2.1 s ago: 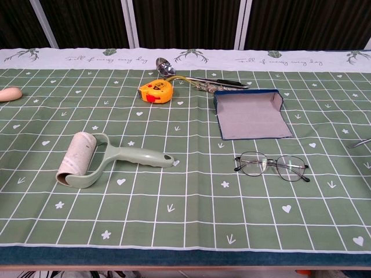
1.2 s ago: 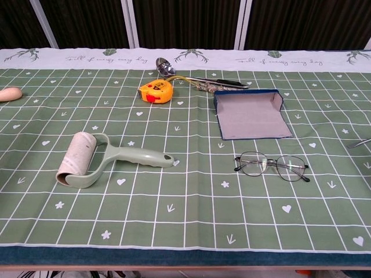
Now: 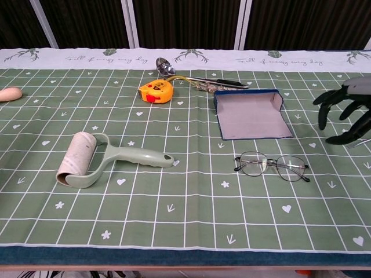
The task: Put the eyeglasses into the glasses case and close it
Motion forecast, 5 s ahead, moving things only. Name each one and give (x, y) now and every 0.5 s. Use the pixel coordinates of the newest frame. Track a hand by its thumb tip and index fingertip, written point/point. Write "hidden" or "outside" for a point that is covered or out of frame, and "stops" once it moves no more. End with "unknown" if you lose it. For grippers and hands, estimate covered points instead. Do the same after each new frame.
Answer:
black wire-frame eyeglasses: (272, 166) (272, 166) (272, 166) (272, 166) (271, 166) (271, 152) (273, 116) (263, 108) (252, 110) (252, 105) (252, 103)
five-fingered robot hand: (327, 141)/(322, 128) (286, 155)/(282, 143) (273, 160)/(273, 149) (269, 163)/(271, 154) (268, 163)/(271, 158) (268, 148)/(271, 144) (270, 113)/(272, 109) (261, 104)/(263, 101) (249, 107)/(251, 104) (249, 101)/(251, 98) (252, 101)/(247, 87)

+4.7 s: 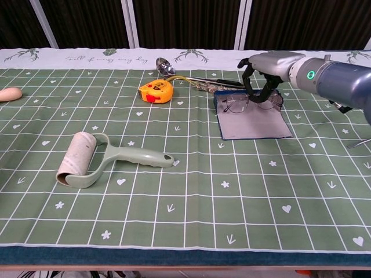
five-fingered robot hand: (250, 98)/(252, 95) (254, 104)/(245, 82) (263, 93)/(248, 60) (276, 89)/(261, 64) (278, 118)/(257, 104) (269, 120)/(251, 105) (268, 120)/(252, 104) (266, 116)/(252, 102) (263, 111)/(248, 98) (269, 134)/(254, 92) (284, 138)/(268, 85)

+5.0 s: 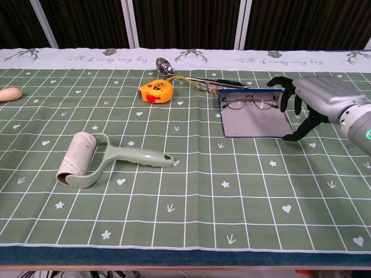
black wire-frame eyeglasses: (250, 101) (250, 101) (250, 101) (249, 100) (249, 100) (249, 100) (248, 98) (247, 95) stops
blue floral glasses case: (255, 113) (255, 113) (255, 113) (255, 113) (254, 112) (254, 112) (253, 107) (251, 101) stops
five-fingered robot hand: (284, 138)/(268, 85) (275, 142)/(261, 93) (269, 142)/(258, 96) (266, 139)/(257, 98) (266, 138)/(257, 102) (266, 137)/(259, 107) (265, 130)/(258, 108) (265, 117)/(258, 99) (263, 111)/(255, 93) (260, 109)/(252, 94) (254, 103)/(253, 98)

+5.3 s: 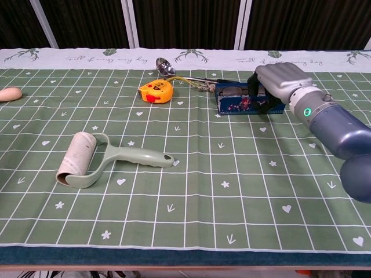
blue floral glasses case: (250, 98) (247, 98) (234, 102) (243, 109) (243, 114) (242, 112) (239, 112) stops
five-fingered robot hand: (254, 104)/(253, 98) (254, 104)/(253, 98) (248, 92)/(245, 87) (254, 97)/(252, 93) (250, 101)/(248, 97) (248, 100)/(244, 94) (240, 101)/(237, 95) (238, 105)/(229, 91) (244, 115)/(218, 71) (258, 116)/(236, 84) (256, 112)/(242, 94)

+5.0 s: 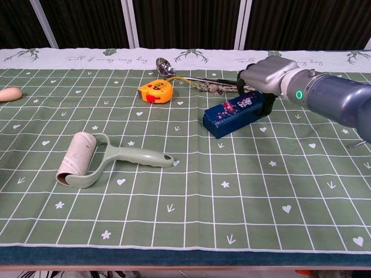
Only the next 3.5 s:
five-fingered robot hand: (256, 112)/(242, 94) (260, 112)/(240, 85) (269, 114)/(241, 73) (275, 121)/(252, 86) (273, 126)/(251, 93) (272, 124)/(249, 93) (294, 98)/(271, 55) outside

